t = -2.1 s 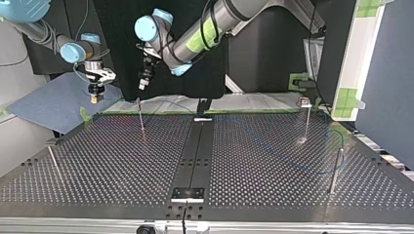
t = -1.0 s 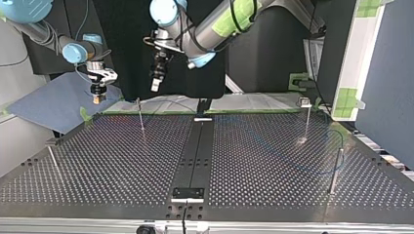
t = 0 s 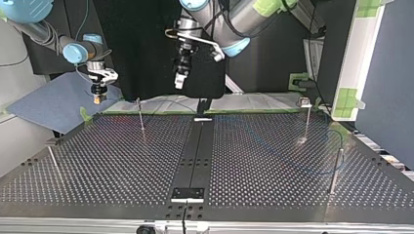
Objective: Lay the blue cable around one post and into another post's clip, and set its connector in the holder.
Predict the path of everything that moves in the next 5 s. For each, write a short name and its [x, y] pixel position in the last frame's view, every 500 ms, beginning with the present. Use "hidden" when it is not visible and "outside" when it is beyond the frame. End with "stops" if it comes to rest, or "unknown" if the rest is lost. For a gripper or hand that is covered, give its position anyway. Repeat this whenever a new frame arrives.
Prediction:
blue cable with connector: [250, 131] [250, 131] [249, 131] [249, 131] [248, 131] [245, 132] [242, 132] [239, 132] [234, 132] [230, 131] [226, 130]
robot's left gripper: [178, 84] [188, 82] [202, 82] [213, 73] [223, 57] [229, 47] stops
robot's right gripper: [100, 99] [101, 99] [102, 99] [102, 100] [97, 102] [91, 111] [93, 119] [89, 127] [82, 127] [74, 127] [68, 124]

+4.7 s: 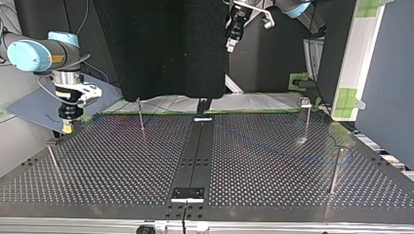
robot's right gripper: [72, 126] [64, 123] [54, 119] [53, 124] [58, 129] [51, 131] [48, 133] [53, 135] [52, 137] [54, 137] [57, 136]

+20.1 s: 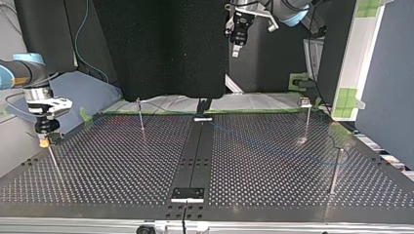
robot's left gripper: [235, 52] [235, 52] [235, 52] [235, 52] [235, 52] [234, 52] [234, 53] [234, 63] [236, 68] [240, 68] [241, 67]
robot's right gripper: [50, 139] [47, 139] [40, 138] [32, 130] [28, 121] [39, 118] [66, 109] [96, 113] [122, 112] [138, 104] [151, 92]

